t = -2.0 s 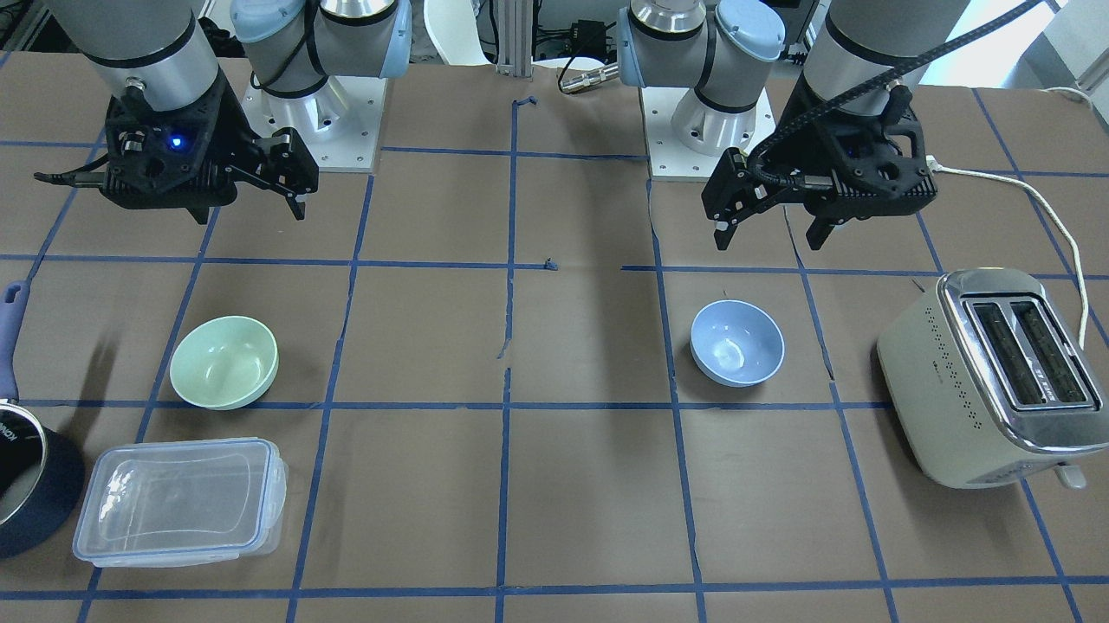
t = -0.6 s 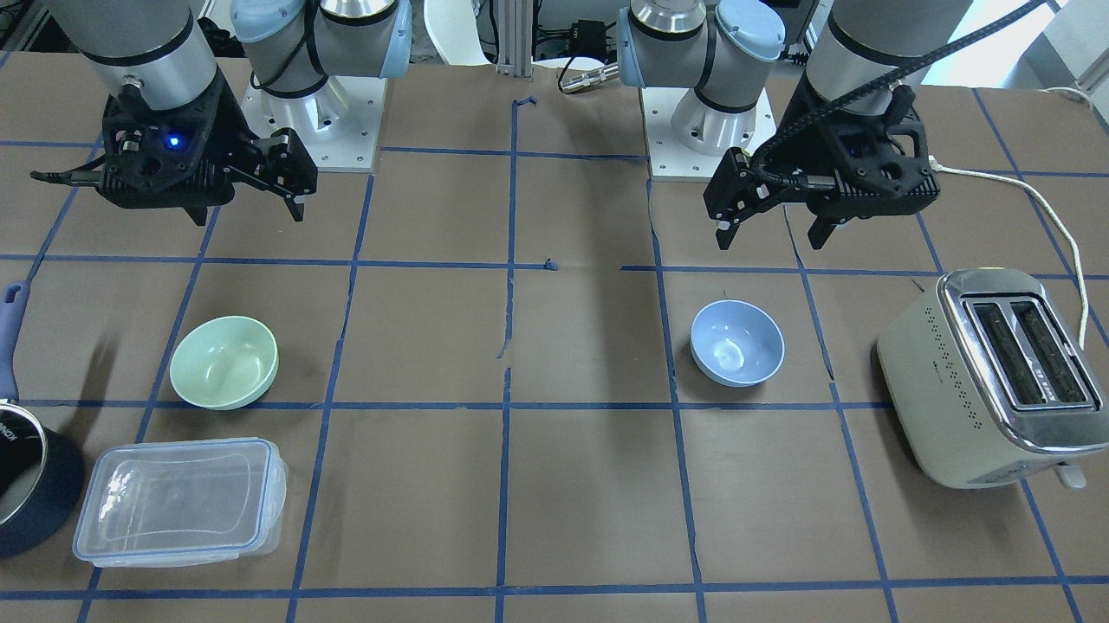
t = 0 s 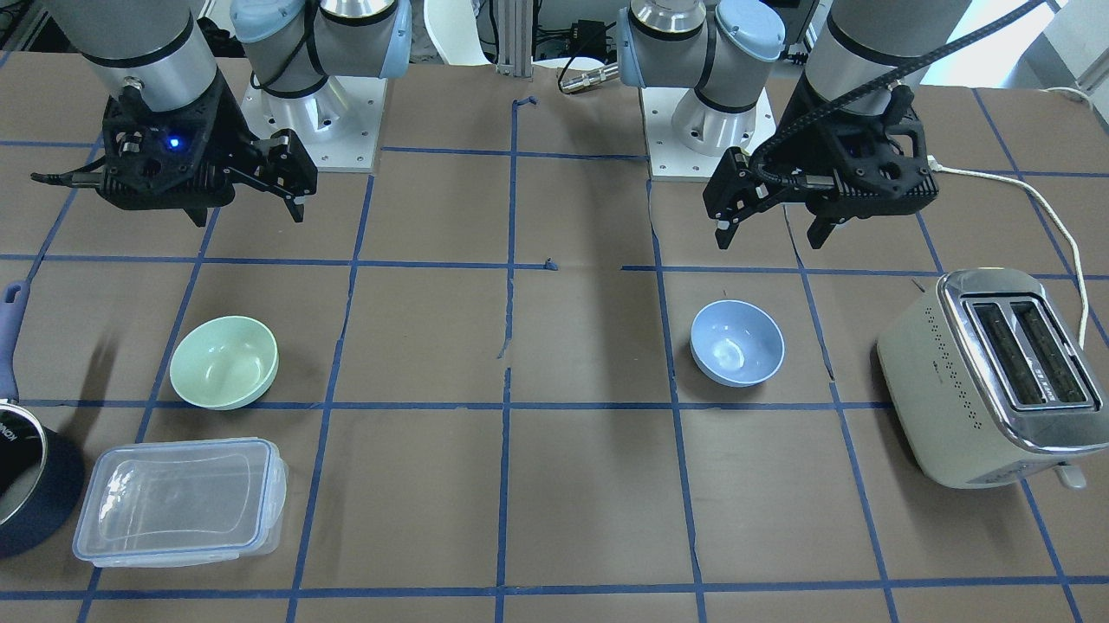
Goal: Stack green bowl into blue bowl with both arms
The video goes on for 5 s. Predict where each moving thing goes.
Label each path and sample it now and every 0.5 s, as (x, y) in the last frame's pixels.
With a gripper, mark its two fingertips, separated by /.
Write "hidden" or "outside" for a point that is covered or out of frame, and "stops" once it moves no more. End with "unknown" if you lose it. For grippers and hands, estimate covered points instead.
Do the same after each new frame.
green bowl: (224, 362) (224, 362) (224, 362) (224, 362) (224, 362) (224, 362) (224, 362) (218, 365) (209, 371) (199, 377) (215, 377)
blue bowl: (736, 343) (736, 343) (736, 343) (736, 343) (734, 344) (731, 347) (701, 356) (623, 363) (572, 368) (521, 374) (502, 376)
robot's left gripper: (813, 237)/(727, 240) (815, 239)/(730, 241) (867, 271)/(793, 272) (835, 322)/(772, 325) (810, 335)/(758, 336) (784, 343)/(776, 342) (743, 357)/(740, 357) (629, 358)/(626, 358) (559, 360)/(556, 361) (547, 361)/(544, 362) (571, 361)/(529, 367)
robot's right gripper: (298, 217)/(210, 221) (299, 217)/(210, 221) (299, 217)/(211, 222) (288, 236)/(199, 239) (273, 307)/(194, 306) (282, 352)/(210, 349) (293, 363)/(225, 361) (297, 374)/(234, 372) (275, 381)/(258, 380) (259, 384)/(256, 384) (262, 385)/(259, 384)

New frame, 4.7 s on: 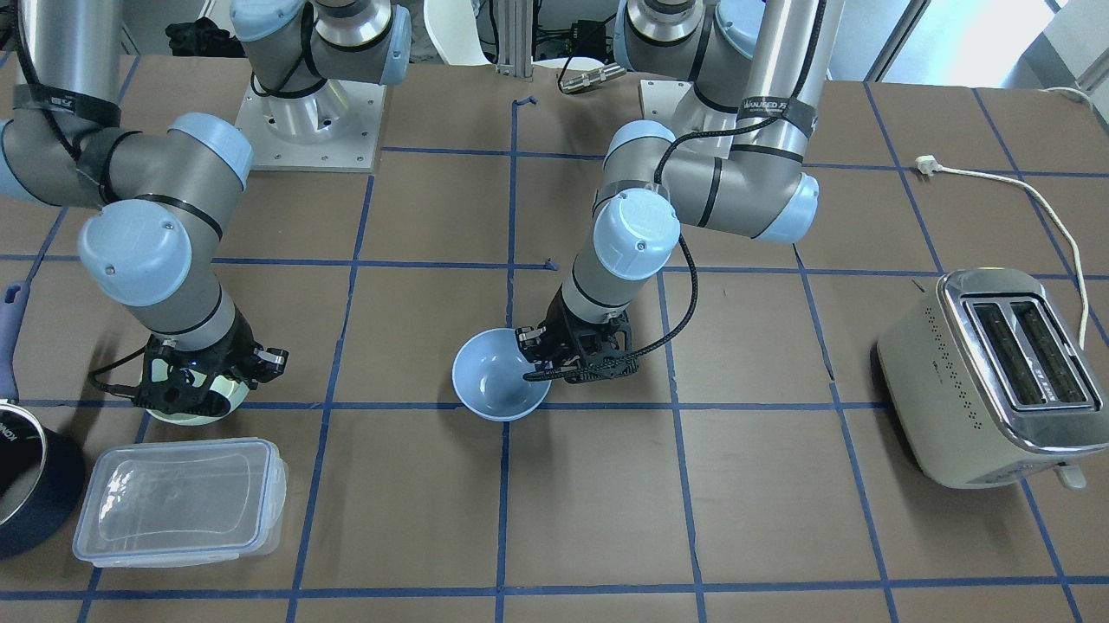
green bowl: (196, 379) (227, 377) (285, 375) (366, 375) (447, 374) (484, 373) (493, 372) (502, 370) stops
robot's left gripper: (551, 362)/(540, 363) (590, 364)/(535, 371) (712, 347)/(637, 345) (785, 287)/(699, 283) (783, 278)/(698, 273) (782, 277)/(698, 273) (784, 275)/(699, 271) (782, 272)/(698, 268) (781, 272)/(698, 268) (784, 270)/(700, 270) (790, 270)/(706, 270)
robot's right gripper: (255, 383)/(252, 383) (279, 388)/(275, 387) (355, 380)/(351, 380) (455, 394)/(452, 393) (522, 393)/(519, 392) (543, 378)/(540, 377) (547, 372)/(542, 370) (557, 388)/(504, 366) (447, 401)/(375, 372) (332, 349)/(247, 323) (284, 301)/(192, 287)

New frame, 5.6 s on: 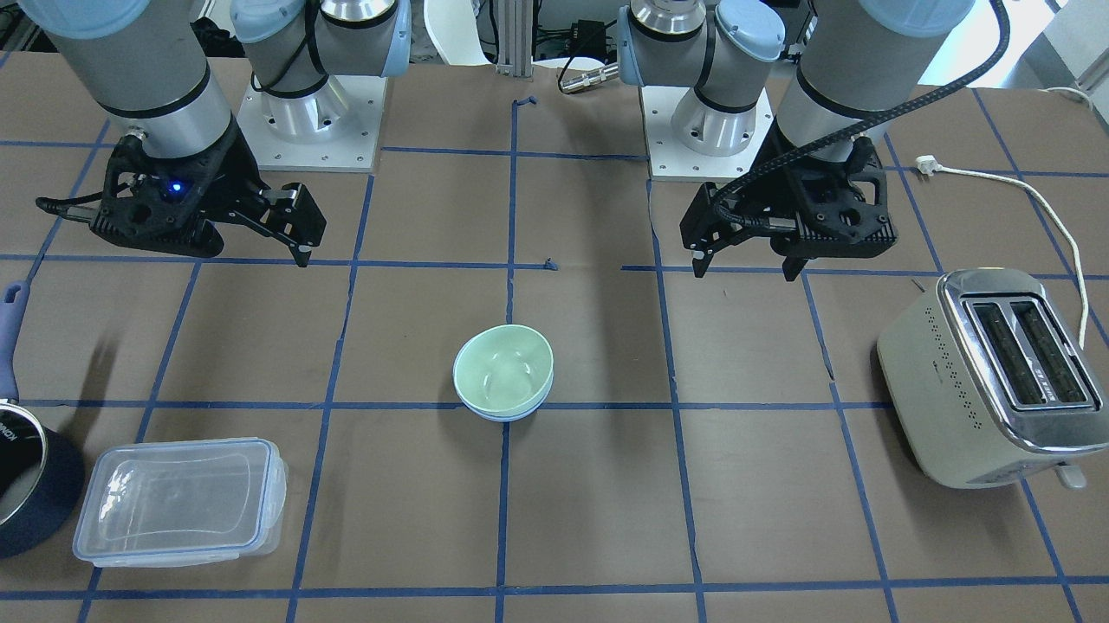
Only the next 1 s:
robot's right gripper: (303, 261)/(219, 250) (307, 247)/(224, 236) (308, 228)/(224, 218)

